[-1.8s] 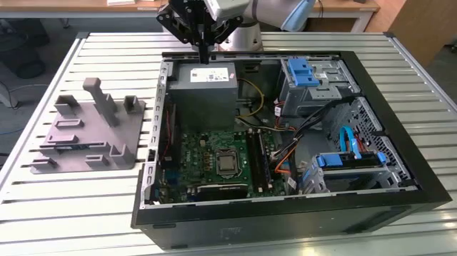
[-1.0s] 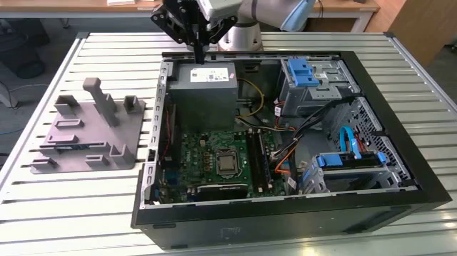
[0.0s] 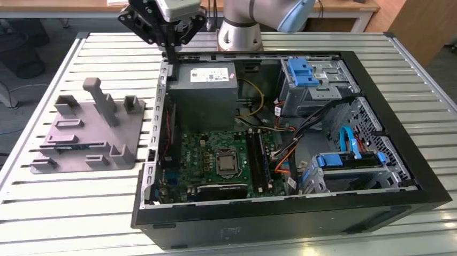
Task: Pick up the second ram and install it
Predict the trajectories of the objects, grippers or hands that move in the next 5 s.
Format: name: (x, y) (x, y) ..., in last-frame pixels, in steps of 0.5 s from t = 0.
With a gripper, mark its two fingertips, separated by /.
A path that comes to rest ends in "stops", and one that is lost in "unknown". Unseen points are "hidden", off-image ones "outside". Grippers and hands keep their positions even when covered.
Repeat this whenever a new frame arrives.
gripper: (175, 65)/(175, 65) (162, 66)/(162, 66) (149, 66)/(149, 66) (136, 67)/(135, 67) (122, 67)/(122, 67) (109, 68)/(109, 68) (98, 68)/(98, 68) (87, 69)/(87, 69) (81, 70)/(81, 70) (73, 71)/(73, 71) (68, 73)/(68, 72)

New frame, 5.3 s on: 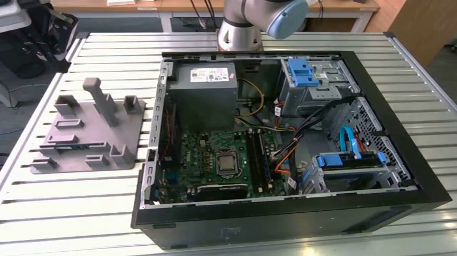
gripper: (66, 74)/(66, 74) (66, 74)/(66, 74) (65, 74)/(65, 74) (63, 77)/(62, 77) (64, 81)/(64, 81) (64, 83)/(64, 83) (64, 86)/(64, 86) (64, 88)/(64, 88) (64, 91)/(64, 91) (65, 93)/(65, 93) (65, 95)/(65, 95)

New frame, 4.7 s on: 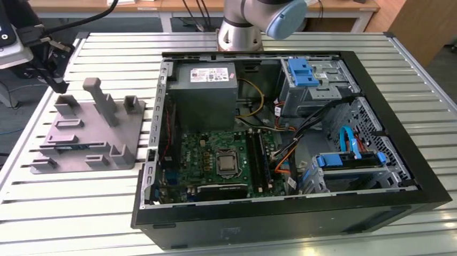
gripper: (65, 94)/(65, 94) (65, 96)/(65, 96) (65, 97)/(65, 97) (65, 99)/(65, 99) (66, 101)/(66, 101) (68, 104)/(68, 104) (69, 108)/(69, 108) (67, 113)/(67, 113) (66, 118)/(66, 118) (65, 121)/(65, 121) (64, 123)/(64, 123)

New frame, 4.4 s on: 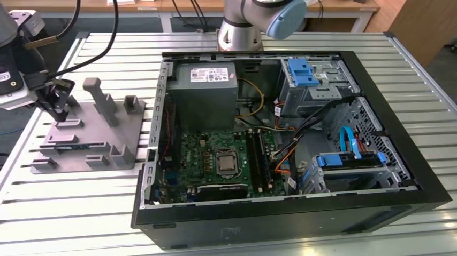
gripper: (65, 121)/(65, 121) (64, 123)/(64, 123) (64, 126)/(64, 126) (65, 133)/(64, 133) (66, 139)/(66, 139) (70, 140)/(70, 140) (72, 142)/(72, 142) stops

